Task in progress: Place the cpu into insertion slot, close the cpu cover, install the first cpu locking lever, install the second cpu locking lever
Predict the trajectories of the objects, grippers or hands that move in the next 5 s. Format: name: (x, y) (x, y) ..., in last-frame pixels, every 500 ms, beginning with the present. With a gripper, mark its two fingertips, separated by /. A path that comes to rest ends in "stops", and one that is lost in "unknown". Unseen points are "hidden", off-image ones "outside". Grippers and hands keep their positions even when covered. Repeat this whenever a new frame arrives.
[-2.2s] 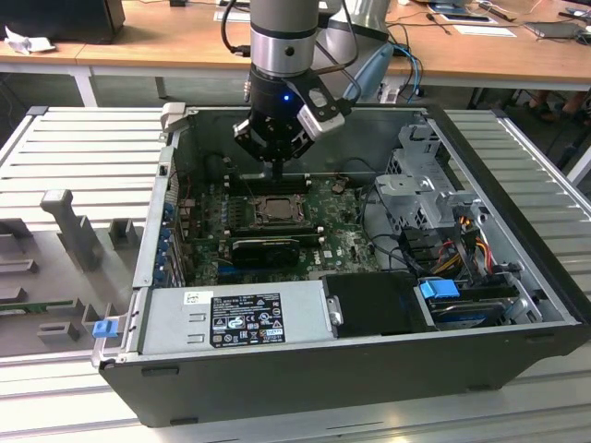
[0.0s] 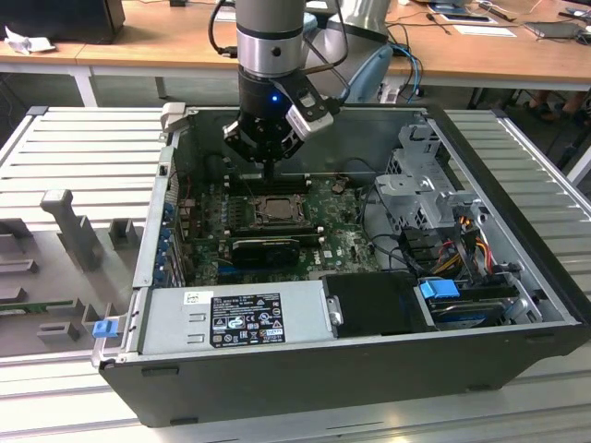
gripper: (268, 180)/(268, 181) (259, 182)/(258, 182) (250, 183)/(250, 183) (237, 184)/(237, 184) (233, 183)/(232, 183) (232, 179)/(232, 179) (235, 178)/(235, 178) (238, 178)/(237, 178) (241, 178)/(240, 178) stops

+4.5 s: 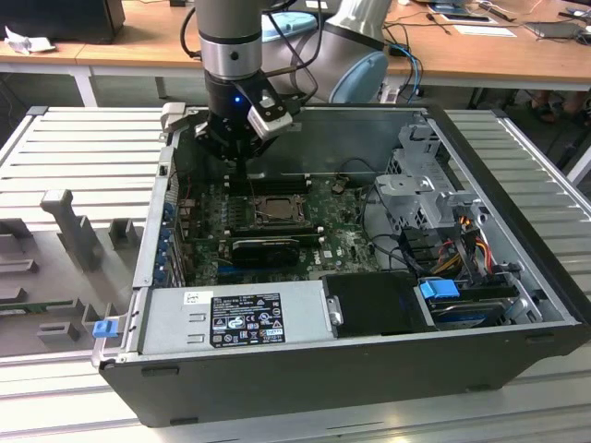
metal CPU locking lever: (251, 186) (252, 185) (253, 184) (255, 184) (264, 186) (273, 187) stops
gripper: (243, 178)/(242, 178) (245, 178)/(244, 178) (247, 178)/(247, 178) (250, 178)/(249, 178) (252, 178)/(252, 178) (255, 177)/(255, 178) (257, 177)/(257, 177) (261, 177)/(260, 177) (264, 177)/(264, 177) stops

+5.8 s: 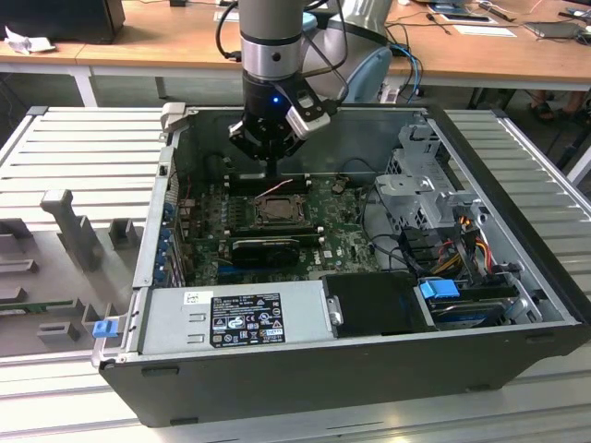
gripper: (272, 177)/(272, 177) (274, 177)/(274, 177) (276, 177)/(276, 177) (277, 177)/(277, 178) (277, 179)/(277, 179) (279, 184)/(279, 184) (280, 184)/(280, 184) (286, 189)/(285, 189) (286, 191)/(285, 191) stops

